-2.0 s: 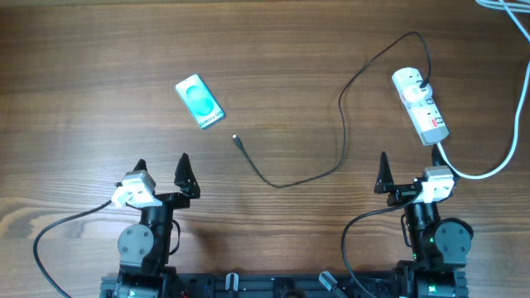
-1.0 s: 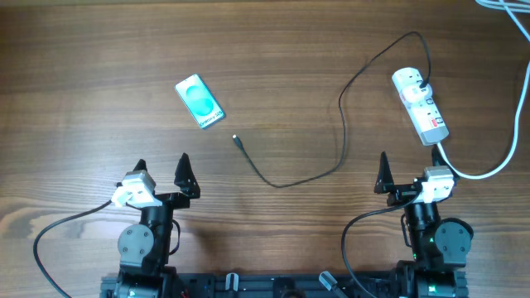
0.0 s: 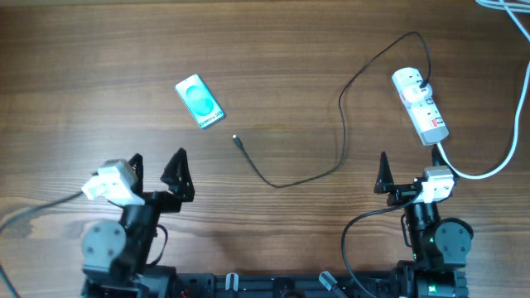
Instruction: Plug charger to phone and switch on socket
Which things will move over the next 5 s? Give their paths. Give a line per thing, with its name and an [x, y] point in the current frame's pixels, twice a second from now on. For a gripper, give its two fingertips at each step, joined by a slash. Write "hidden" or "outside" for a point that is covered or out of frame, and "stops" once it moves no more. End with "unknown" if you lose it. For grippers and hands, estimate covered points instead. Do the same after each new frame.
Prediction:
robot's left gripper: [142, 156]/[182, 151] [165, 116]/[208, 102] [206, 133]/[237, 122] [221, 138]/[260, 129] [221, 135]/[259, 125] [217, 140]/[253, 124] [216, 133]/[249, 116] [199, 122]/[229, 102] [181, 111]/[210, 88] [185, 118]/[213, 97] [189, 117]/[213, 99]

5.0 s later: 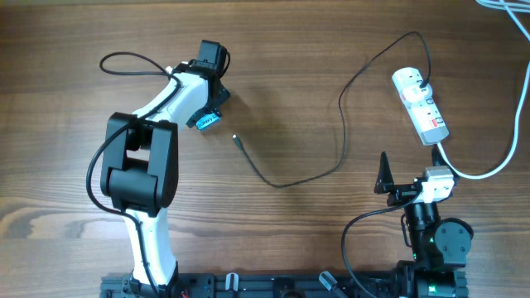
smartphone with turquoise screen: [198, 102] [204, 104] [214, 132] stops
robot's left gripper: [189, 117]/[213, 99] [197, 116]/[217, 104] [204, 146]/[234, 131] [204, 145]/[237, 129] [190, 138]/[222, 120] [198, 141]/[229, 124] stops

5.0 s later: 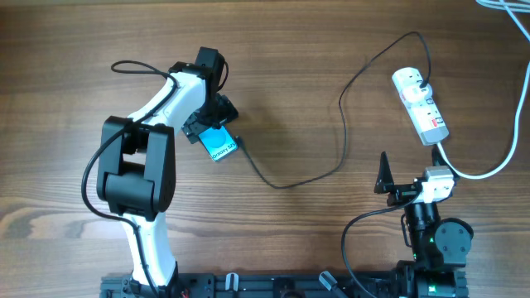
smartphone with turquoise screen: [213, 132] [212, 134] [211, 135] [214, 132] [216, 130] [217, 129] [231, 139] [256, 132] [255, 132] [258, 135] [259, 134]
robot's left gripper: [199, 139]/[227, 123] [202, 141]/[222, 130] [203, 138]/[225, 129] [208, 132]/[229, 121] [208, 132]/[230, 121] [208, 132]/[230, 122] [220, 140]/[245, 133] [227, 142]/[251, 135] [219, 138]/[255, 128] [239, 128]/[275, 120] [236, 138]/[266, 131]
robot's right gripper: [384, 153]/[431, 149] [384, 153]/[431, 149] [382, 153]/[428, 149] [359, 157]/[395, 137] [315, 129]/[332, 128] [256, 145]/[279, 135] [238, 161]/[261, 154] [238, 170]/[260, 162] [245, 166]/[272, 158] [260, 160]/[292, 155] [250, 170]/[281, 162]

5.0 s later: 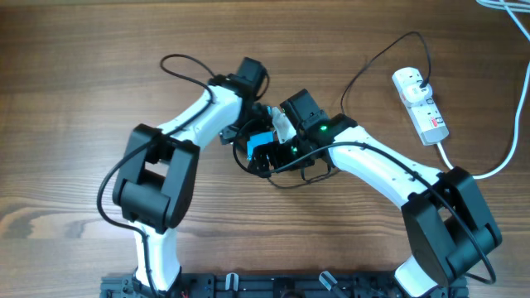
smartphone with turquoise screen: [259, 134] [259, 134] [259, 134] [259, 134] [256, 132] [262, 132] [267, 135] [267, 137] [270, 106] [260, 90] [258, 85]
robot's left gripper: [236, 138]/[266, 131] [235, 122]/[270, 112] [244, 132]/[280, 127] [242, 133]/[277, 128] [245, 132]/[269, 129] [253, 132]/[275, 125] [261, 136]/[283, 128] [260, 137]/[290, 126] [263, 102]/[281, 91] [276, 84]/[283, 80] [272, 84]/[277, 79]
robot's right gripper: [250, 170]/[281, 162] [302, 130]/[333, 136] [302, 127]/[334, 133] [302, 127]/[334, 132] [302, 127]/[334, 132] [271, 142]/[293, 142] [262, 146]/[272, 147] [269, 148]/[270, 149] [273, 115]/[273, 116] [258, 107]/[258, 108] [259, 104]/[259, 105]

